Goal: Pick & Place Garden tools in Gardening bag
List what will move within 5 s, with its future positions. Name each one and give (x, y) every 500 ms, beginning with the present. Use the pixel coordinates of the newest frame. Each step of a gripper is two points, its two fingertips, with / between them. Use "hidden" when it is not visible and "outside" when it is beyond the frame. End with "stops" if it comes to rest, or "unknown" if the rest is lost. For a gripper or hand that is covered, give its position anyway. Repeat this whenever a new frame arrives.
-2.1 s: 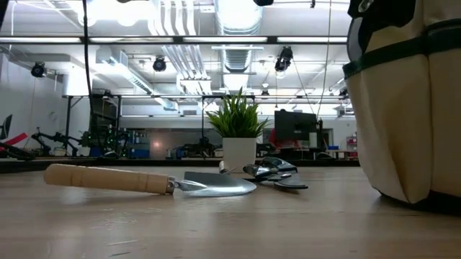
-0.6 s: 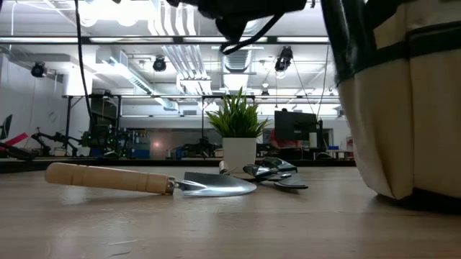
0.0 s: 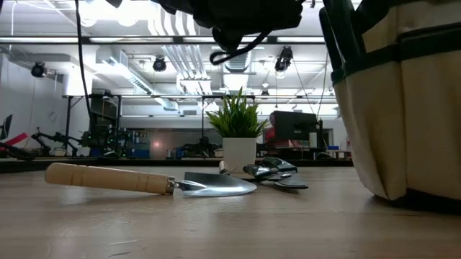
dark green garden snips: (276, 173) (276, 173) (276, 173) (276, 173) (276, 173) (276, 173) (276, 173) (276, 173) (273, 173) (296, 172) (287, 145)
robot's left gripper: (294, 21)/(294, 12) outside outside (113, 4)/(112, 4) outside outside outside outside stops
robot's right gripper: (393, 59)/(392, 60) (392, 59)/(392, 59) (392, 59)/(392, 59) (386, 28)/(385, 28) (353, 40)/(353, 40) (311, 54)/(311, 55) (276, 98)/(280, 105) (266, 148)/(273, 150) (269, 176)/(275, 176) (267, 179)/(270, 178) (260, 150)/(261, 151)

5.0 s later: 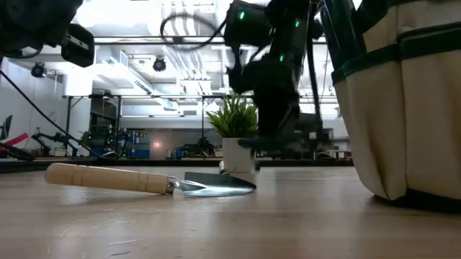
dark green garden snips: (287, 145) (303, 62) hidden hidden hidden hidden hidden hidden hidden hidden hidden
robot's right gripper: (260, 150)/(261, 151) (275, 67)/(276, 68) (366, 23)/(366, 25) outside/(434, 1) outside outside outside outside outside outside outside

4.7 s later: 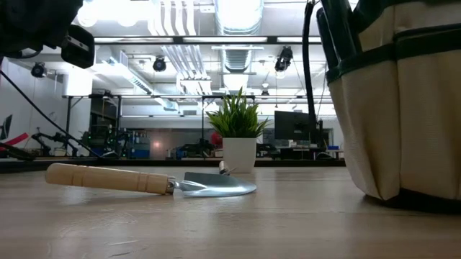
beige and green gardening bag: (427, 101) (427, 101) (426, 101) (424, 101) (424, 101) (423, 101) (423, 101) (423, 100) (433, 99) (443, 97) (446, 96)
green-handled curved pruning shears: (345, 58) (345, 58) (344, 58) (341, 58) (341, 58) (341, 58) (340, 58) (340, 57) (352, 52) (365, 46) (368, 45)
robot's right gripper: outside outside outside outside outside/(441, 48) outside/(446, 105) (437, 84)/(436, 84) (423, 1)/(423, 2) outside outside outside

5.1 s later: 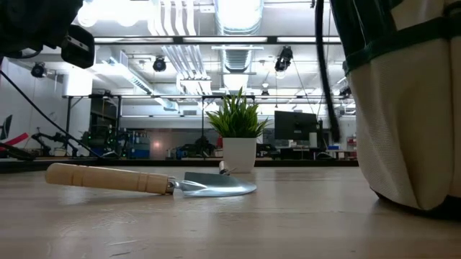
beige and green gardening bag: (447, 96) (447, 96) (447, 96) (447, 96) (447, 96) (447, 96) (444, 96) (435, 96) stops
green-handled curved pruning shears: (369, 45) (369, 45) (369, 45) (369, 45) (369, 45) (370, 44) (366, 44) (353, 43) (354, 43) (362, 47) (363, 52)
robot's right gripper: outside outside outside outside (446, 21)/(428, 41) outside outside (436, 84)/(436, 84) outside outside outside

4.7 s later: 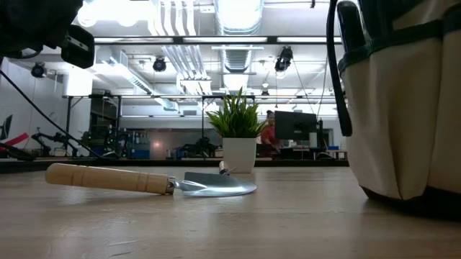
beige and green gardening bag: (441, 98) (436, 98) (430, 98) (424, 98) (418, 99) (412, 100) (406, 101) (394, 99) (382, 96) (378, 97) (375, 99)
green-handled curved pruning shears: (367, 50) (360, 53) (351, 54) (342, 52) (334, 57) (327, 65) (320, 73) (294, 82) (267, 90) stops
robot's right gripper: outside outside (440, 108)/(440, 108) (460, 102)/(459, 102) (450, 112)/(410, 115) (460, 148)/(406, 145) (418, 149)/(411, 149) (387, 107)/(382, 106) (358, 71)/(354, 71) (365, 78)/(361, 78) (354, 95)/(350, 95)

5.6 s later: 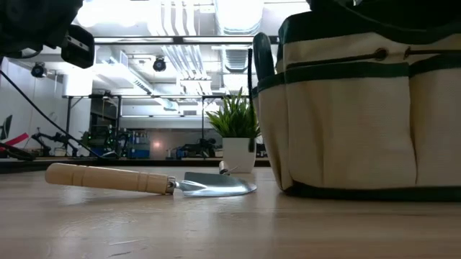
beige and green gardening bag: (375, 103) (376, 106) (367, 106) (358, 105) (360, 105) stops
green-handled curved pruning shears: (270, 86) (273, 86) (270, 89) (252, 91) stops
robot's right gripper: (351, 104)/(350, 104) (333, 137)/(323, 137) (323, 135)/(321, 136) (309, 87)/(308, 88) (315, 49)/(314, 50) outside outside outside (404, 26)/(403, 28) (410, 18)/(406, 23) (424, 6)/(420, 10)

